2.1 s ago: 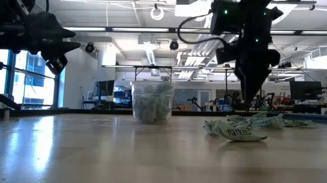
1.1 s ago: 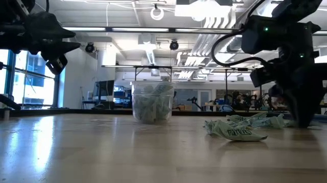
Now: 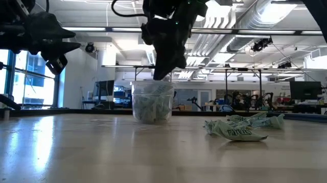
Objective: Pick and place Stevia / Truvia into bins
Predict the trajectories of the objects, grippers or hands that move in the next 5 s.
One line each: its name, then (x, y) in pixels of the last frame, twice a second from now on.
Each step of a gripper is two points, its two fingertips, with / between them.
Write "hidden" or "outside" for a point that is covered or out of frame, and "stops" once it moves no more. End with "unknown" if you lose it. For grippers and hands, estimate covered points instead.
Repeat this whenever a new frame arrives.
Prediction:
green stevia packet: (159, 89) (160, 90) (160, 90) (160, 90) (160, 90) (160, 91) (160, 93) (160, 93) (160, 93) (160, 93) (158, 96)
green stevia packet: (254, 118) (254, 118) (258, 120) (260, 120) (205, 66) (159, 87) (161, 90) (161, 90) (161, 90) (160, 91) (156, 94)
green stevia packet: (238, 119) (238, 119) (239, 120) (239, 120) (239, 120) (239, 120) (239, 120) (239, 120) (232, 113) (187, 82) (160, 88)
green stevia packet: (236, 125) (236, 125) (236, 125) (236, 125) (215, 120) stops
green stevia packet: (246, 123) (246, 123) (247, 123) (247, 123) (234, 121) stops
robot's right gripper: (157, 78)/(158, 79) (220, 85)/(217, 85) (268, 110)/(281, 110) (278, 129)/(286, 128) (211, 73)/(211, 73) (160, 83)/(162, 84) (190, 77)/(192, 77) (237, 111)/(235, 108) (244, 123)/(244, 123) (174, 64)/(174, 65) (155, 104)/(156, 104)

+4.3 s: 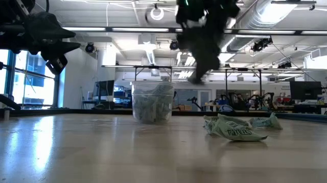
green stevia packet: (161, 90) (158, 93) (155, 96) stops
green stevia packet: (196, 80) (169, 86) (149, 91) stops
green stevia packet: (215, 121) (215, 121) (215, 121) (214, 121) (213, 121) (211, 120) (211, 120) (211, 121) (208, 119) (183, 88) (157, 60)
robot's right gripper: (200, 86)/(200, 86) (157, 90)/(157, 91) (150, 79)/(151, 80) (206, 79)/(203, 80) (242, 120)/(238, 118) (225, 109)/(225, 109) (211, 90)/(213, 91) (214, 118)/(218, 118) (218, 124)/(218, 125) (190, 78)/(190, 78) (161, 60)/(161, 60)

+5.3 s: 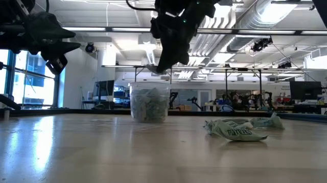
green stevia packet: (156, 69) (153, 87) (152, 90) (152, 90) (152, 90) (152, 91) (151, 94) (156, 94) stops
green stevia packet: (237, 124) (237, 124) (237, 124) (238, 124) (238, 124) (170, 58) (155, 88) (161, 91) stops
robot's right gripper: (160, 70)/(160, 70) (154, 83)/(156, 85) (208, 80)/(205, 82) (235, 121)/(228, 119) (239, 124)/(239, 124) (170, 62)/(170, 62) (149, 93)/(149, 94) (153, 86)/(154, 87) (199, 68)/(196, 70) (269, 86)/(258, 87) (285, 113)/(265, 111)

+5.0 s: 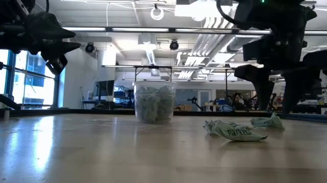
green stevia packet: (268, 122) (268, 122) (267, 122) (203, 74) (171, 78) (155, 89) (153, 90) stops
green stevia packet: (261, 121) (261, 121) (261, 121) (236, 121) (231, 120) (231, 120) (231, 120) (232, 121) (204, 108) (170, 92) (149, 82)
robot's right gripper: (285, 113)/(265, 111) (283, 122)/(258, 117) (282, 131)/(268, 129) (220, 91)/(220, 91) (154, 82)/(154, 82) (155, 78)/(156, 80) (223, 88)/(214, 88) (243, 124)/(228, 119) (227, 123)/(227, 123) (160, 58)/(160, 58) (158, 84)/(159, 87)

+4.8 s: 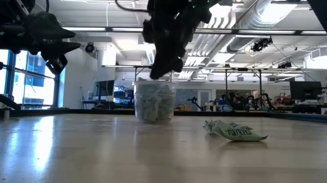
green stevia packet: (149, 82) (150, 83) (150, 83) (151, 84) (151, 84) (151, 84) (151, 85) (151, 87) stops
green stevia packet: (237, 128) (236, 128) (235, 128) (234, 128) (205, 105) (175, 81) (155, 70) (155, 79) (155, 87) stops
robot's right gripper: (152, 76)/(153, 78) (177, 63)/(177, 64) (229, 107)/(229, 110) (232, 128)/(237, 128) (219, 124)/(220, 124) (171, 72)/(171, 72) (159, 86)/(160, 86) (162, 76)/(165, 80) (218, 82)/(206, 84) (230, 109)/(206, 110) (240, 132)/(208, 126)

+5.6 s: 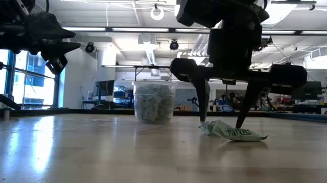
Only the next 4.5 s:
green stevia packet: (211, 127) (189, 111) (167, 96) (145, 81) (139, 80) stops
green stevia packet: (210, 128) (210, 128) (210, 128) (210, 128) (210, 128) (210, 128) (210, 127) (185, 108) (146, 55) (151, 80)
robot's right gripper: (234, 133)/(203, 125) (221, 130)/(211, 128) (213, 96)/(213, 96) (155, 82)/(155, 83) (165, 72)/(164, 72) (227, 98)/(206, 97) (228, 115)/(194, 105) (217, 134)/(194, 126) (176, 103)/(175, 103) (155, 88)/(155, 88)

